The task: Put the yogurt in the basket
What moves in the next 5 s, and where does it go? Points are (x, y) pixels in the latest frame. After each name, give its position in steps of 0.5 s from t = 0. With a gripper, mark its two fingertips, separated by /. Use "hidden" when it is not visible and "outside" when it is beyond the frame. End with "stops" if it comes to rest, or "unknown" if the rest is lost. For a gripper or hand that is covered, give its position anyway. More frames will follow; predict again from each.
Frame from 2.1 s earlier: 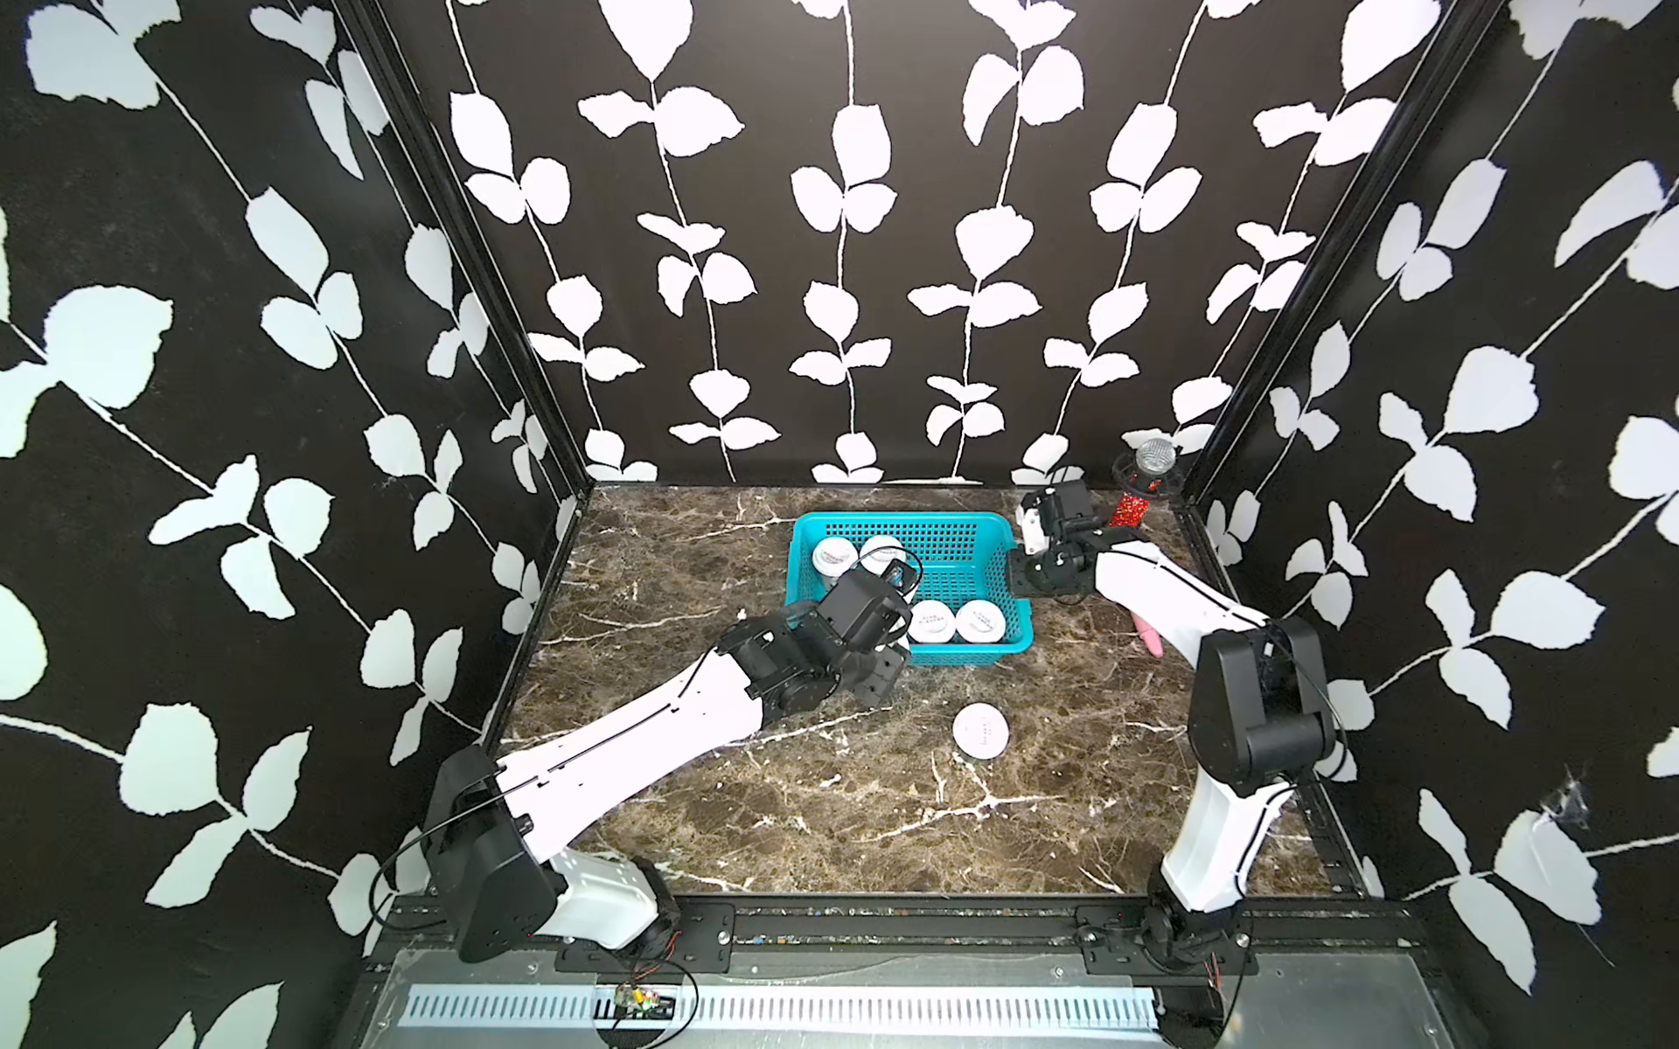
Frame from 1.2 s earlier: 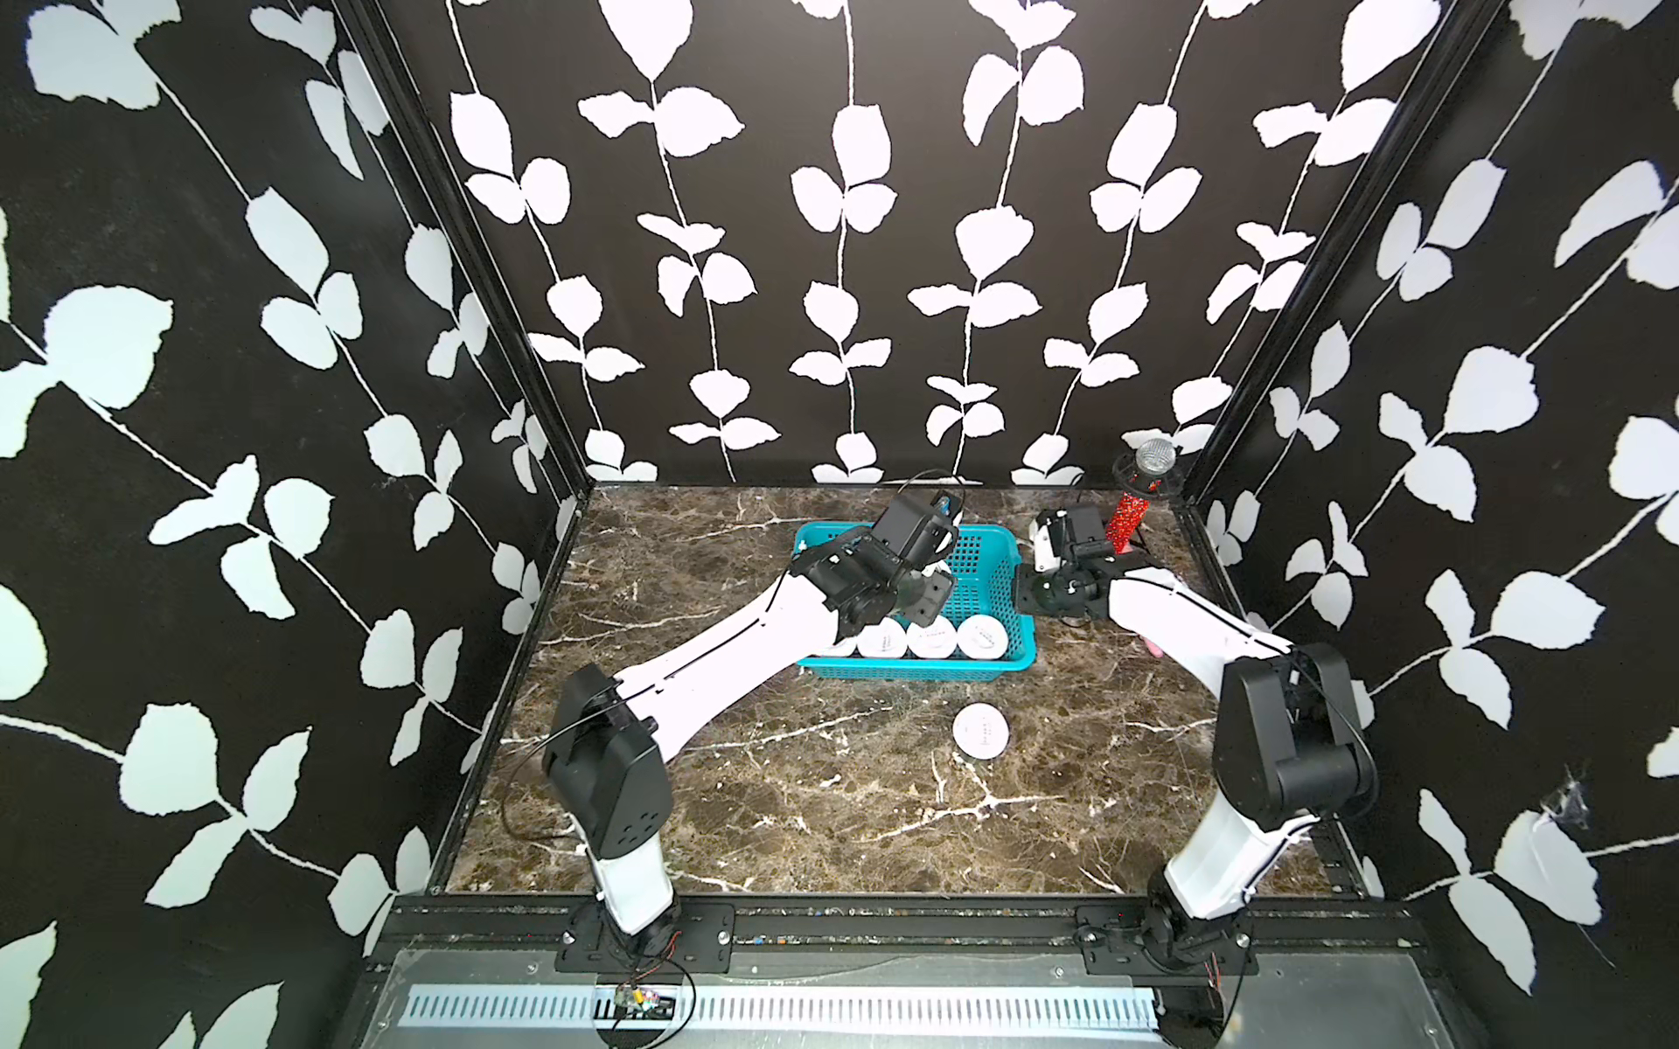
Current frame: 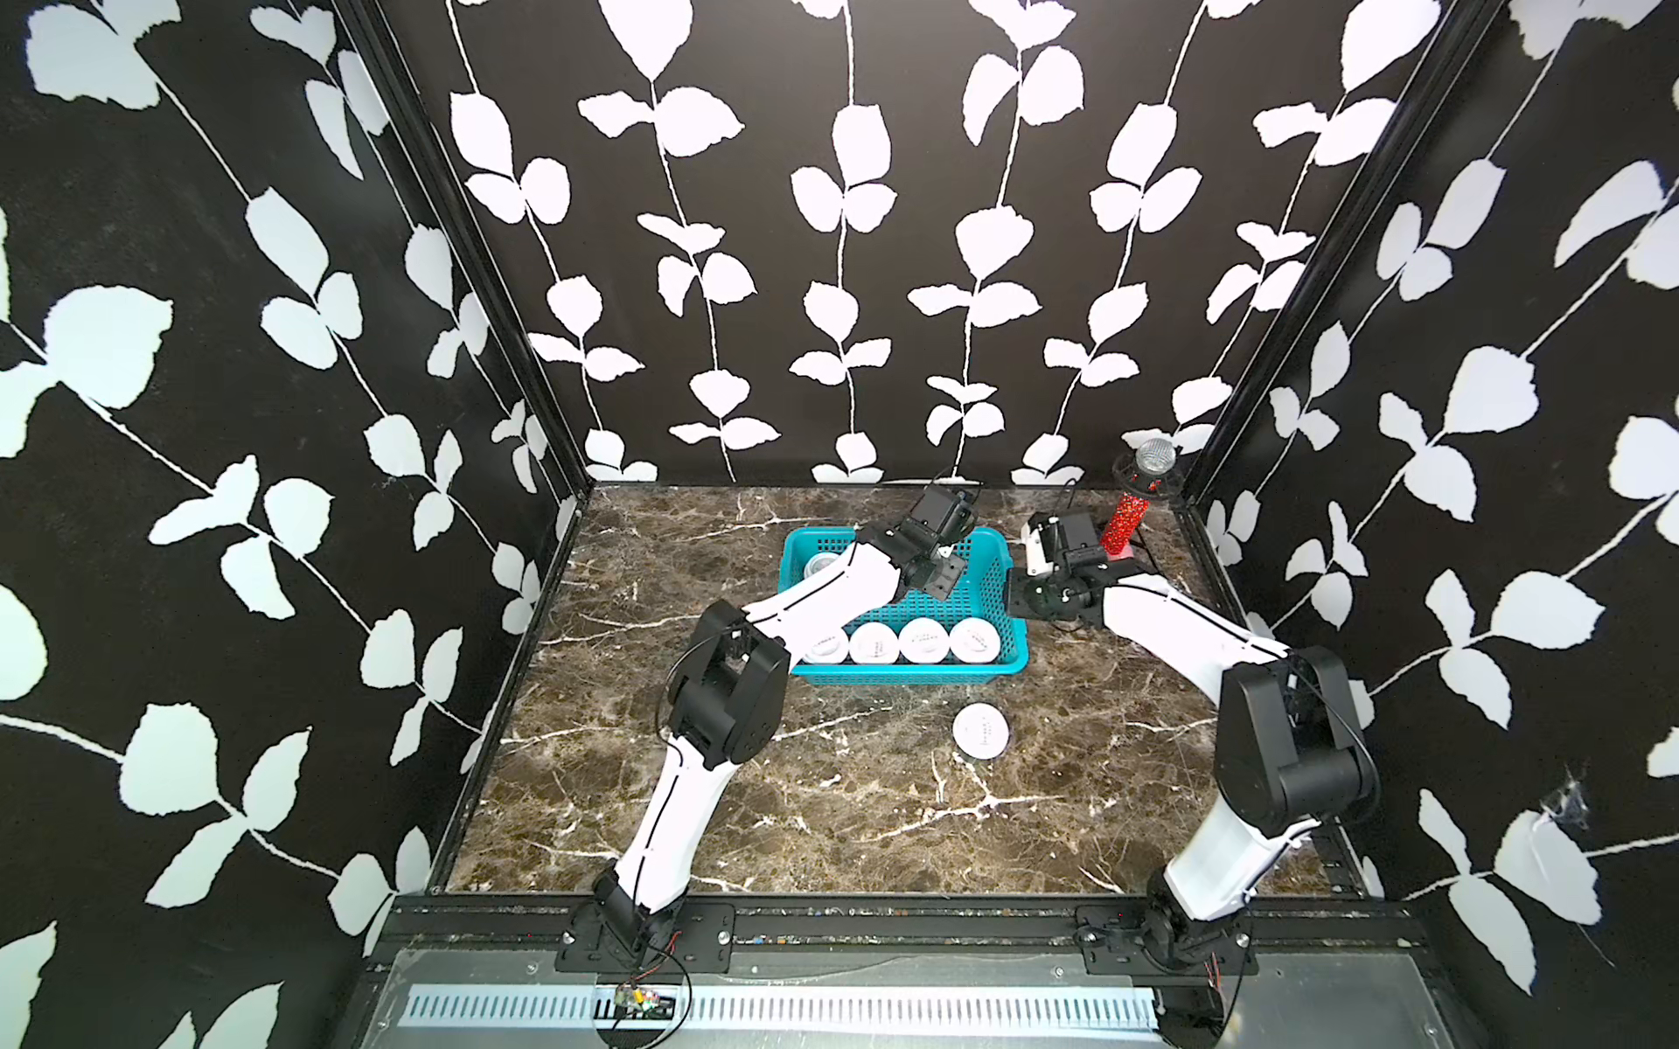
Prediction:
left gripper: (905, 569)/(944, 595) (903, 572)/(942, 595) (902, 572)/(942, 595) (902, 572)/(942, 595) (900, 566)/(950, 592) (886, 559)/(929, 588) (845, 573)/(877, 609) (792, 603)/(813, 646) (782, 613)/(794, 657) stops
right gripper: (1010, 614)/(1010, 577) (1010, 614)/(1010, 577) (1009, 616)/(1009, 579) (1007, 619)/(1007, 582) (1007, 622)/(1007, 582) (1004, 622)/(1007, 582) (1010, 634)/(1015, 594) (1023, 654)/(1028, 613) (1009, 702)/(1006, 660) (981, 743)/(990, 699) (970, 756)/(988, 712)

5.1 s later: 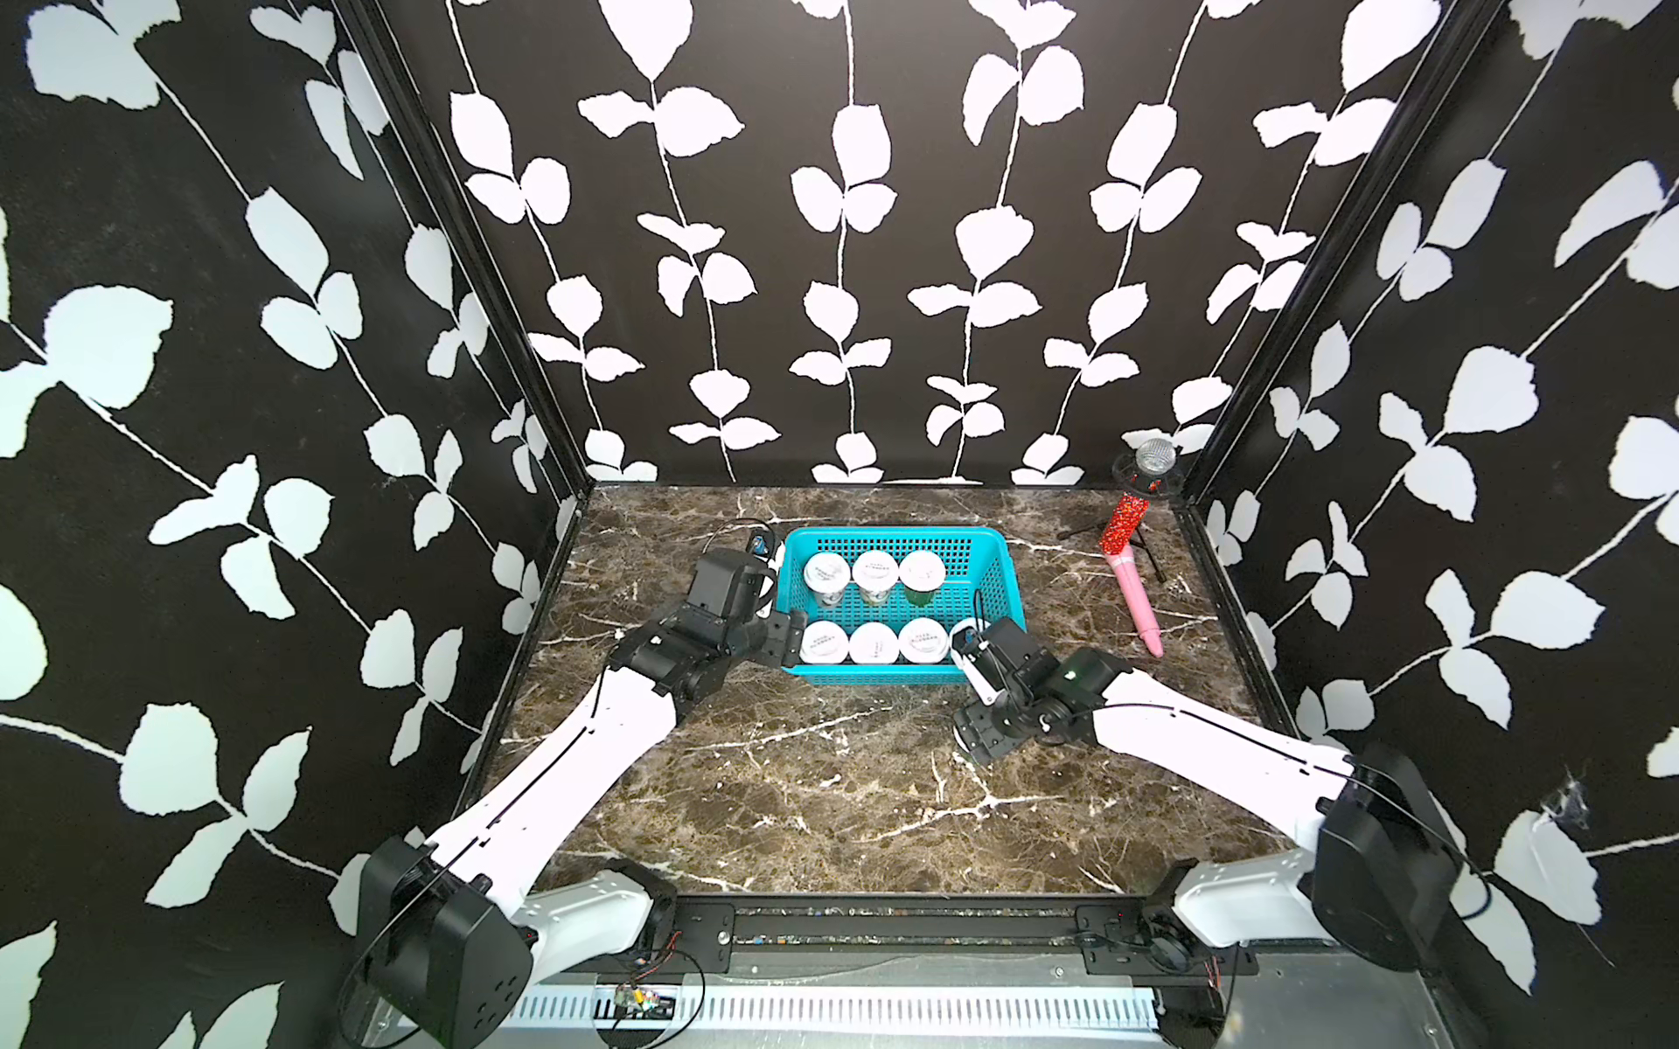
green yogurt cup with white lid: (979, 732) (979, 732) (978, 731) (968, 721) (941, 694) (958, 633) (976, 574) stops
right gripper: (968, 758)/(989, 713) (969, 757)/(988, 713) (970, 752)/(986, 710) (963, 745)/(976, 700) (943, 720)/(951, 671) (960, 662)/(965, 612) (978, 605)/(981, 556) (970, 592)/(983, 549) (962, 580)/(984, 543) (958, 582)/(986, 551) (954, 582)/(988, 557)

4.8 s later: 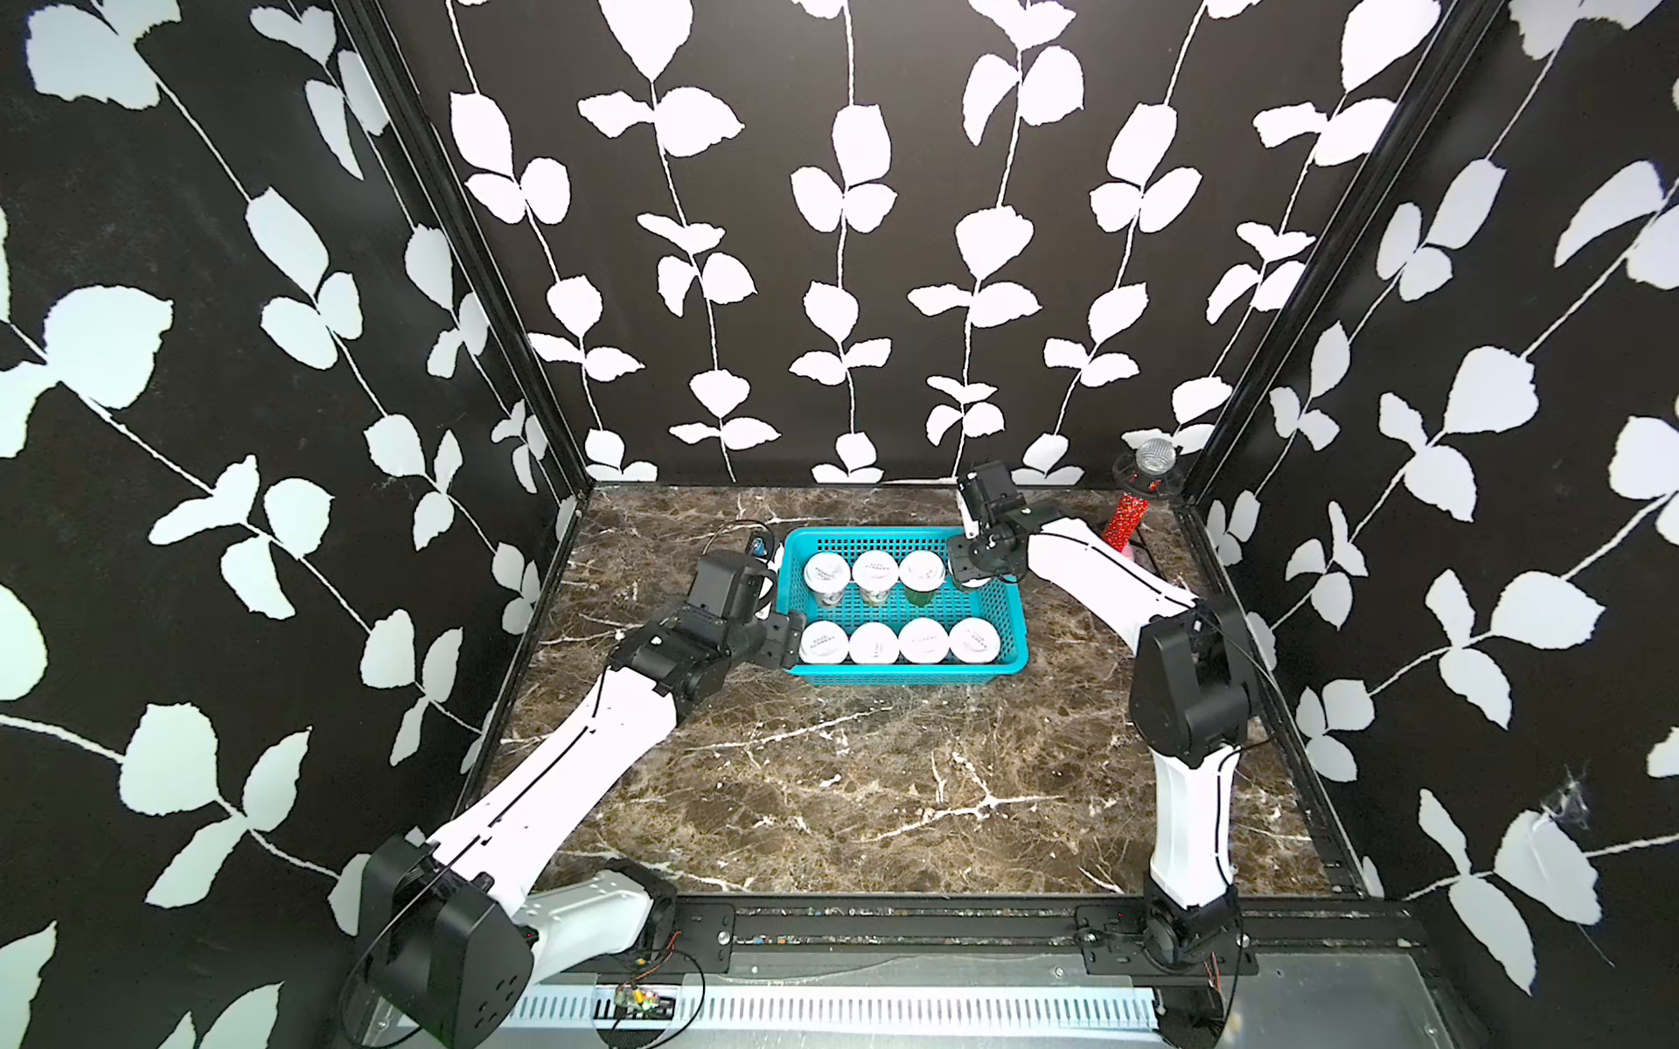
left gripper: (782, 616)/(790, 661) (782, 616)/(790, 661) (782, 616)/(790, 661) (782, 616)/(790, 661) (782, 616)/(790, 660) (775, 613)/(786, 657) (722, 608)/(757, 645) (648, 623)/(711, 640) (635, 635)/(716, 643) (645, 642)/(719, 650) (652, 644)/(722, 654)
right gripper: (955, 582)/(986, 553) (952, 582)/(989, 561) (947, 579)/(992, 564) (946, 576)/(994, 563) (955, 576)/(993, 557) (972, 590)/(997, 553) (1026, 624)/(1059, 590) (1090, 646)/(1151, 629) (1099, 648)/(1181, 643) (1092, 653)/(1171, 647) (1088, 655)/(1163, 653)

